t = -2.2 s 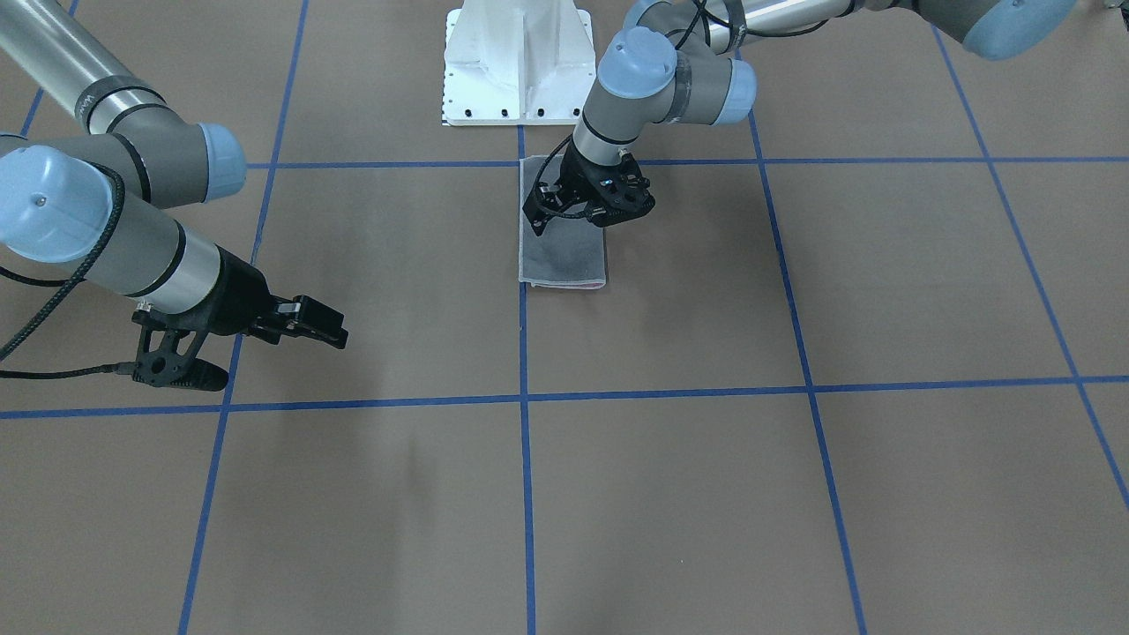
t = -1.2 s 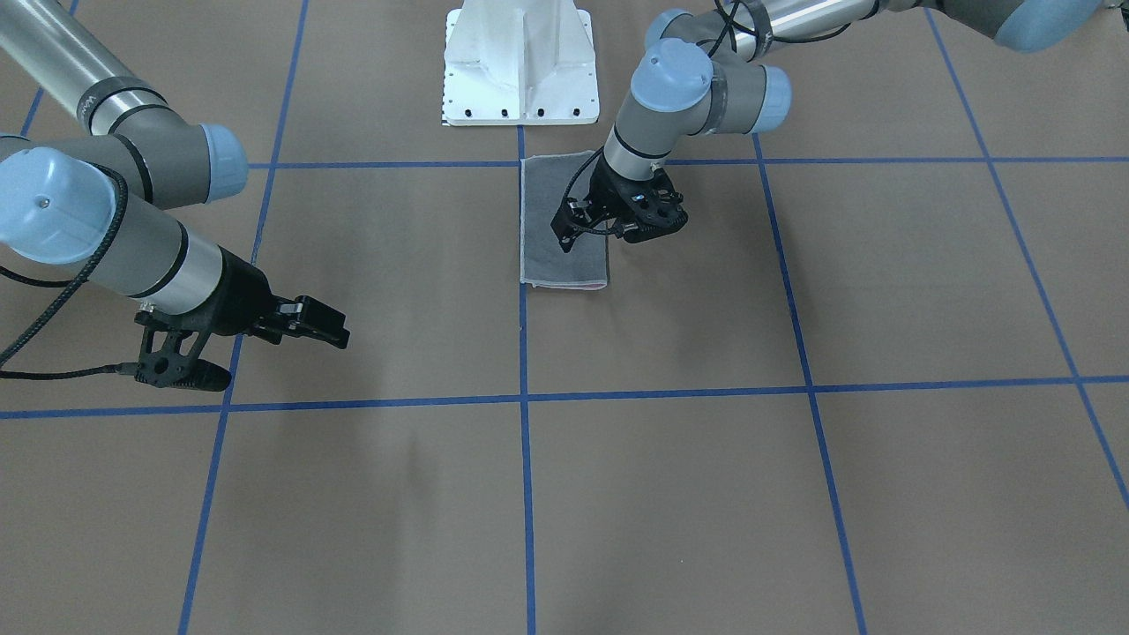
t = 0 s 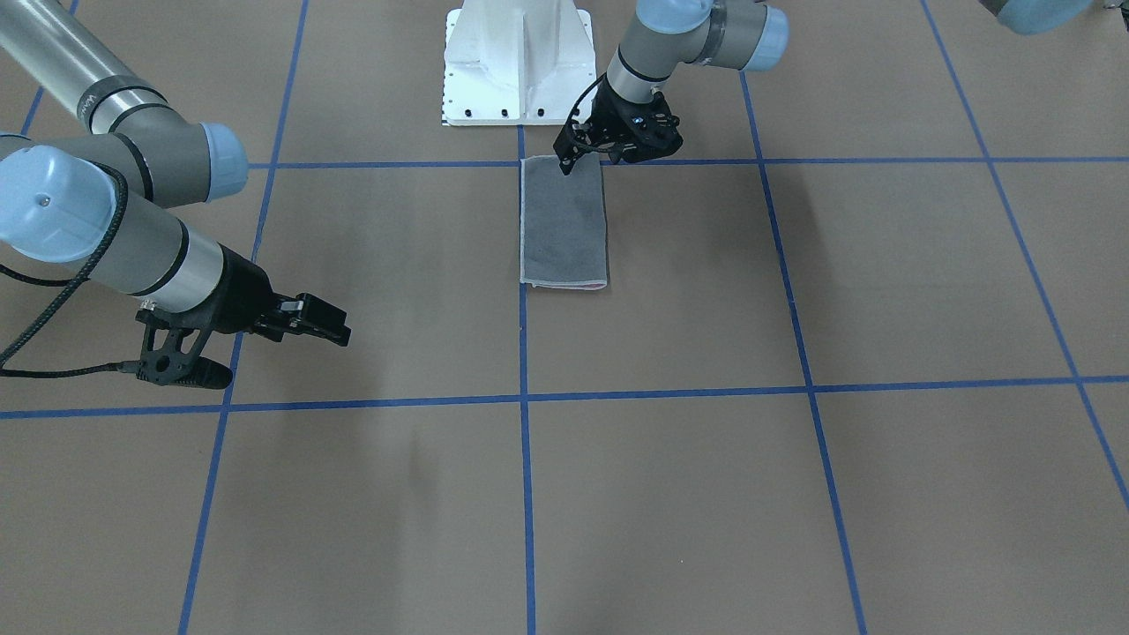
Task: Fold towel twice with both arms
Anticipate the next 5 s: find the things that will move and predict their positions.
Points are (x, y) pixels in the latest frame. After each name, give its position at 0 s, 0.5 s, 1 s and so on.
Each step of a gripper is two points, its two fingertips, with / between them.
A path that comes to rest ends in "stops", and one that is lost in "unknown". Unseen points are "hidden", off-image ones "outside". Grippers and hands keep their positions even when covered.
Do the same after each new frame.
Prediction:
gray and pink towel: (563, 222) (563, 222) (563, 222) (563, 222) (563, 223) (564, 235) (564, 253) (563, 284) (568, 298) stops
robot's left gripper: (608, 165)/(563, 174) (603, 164)/(563, 172) (600, 166)/(565, 174) (594, 168)/(570, 173) (582, 166)/(575, 168) (566, 165)/(566, 166) (570, 207)/(570, 207) (554, 264)/(553, 265) (565, 288)/(564, 288) (574, 309)/(573, 309) (575, 306)/(548, 318)

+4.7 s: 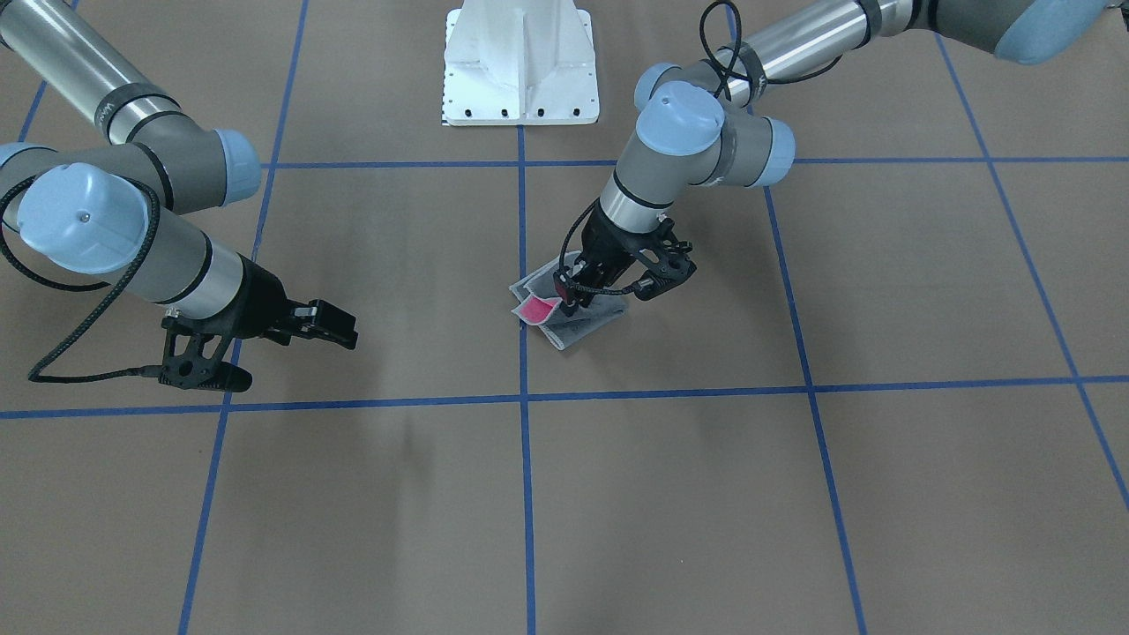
robot's left gripper: (572, 311)/(566, 314) (585, 300)/(540, 319) (582, 306)/(536, 327) (570, 329)/(524, 352) (582, 347)/(537, 370) (587, 353)/(541, 377) (650, 393)/(600, 419) (884, 431)/(831, 450) (1117, 390)/(1048, 393) outside outside
robot's right gripper: (353, 342)/(293, 339) (354, 342)/(294, 338) (352, 343)/(293, 340) (353, 344)/(293, 340) (351, 345)/(292, 341) (350, 347)/(290, 343) (325, 362)/(263, 359) (191, 406)/(122, 410) (2, 413)/outside outside outside

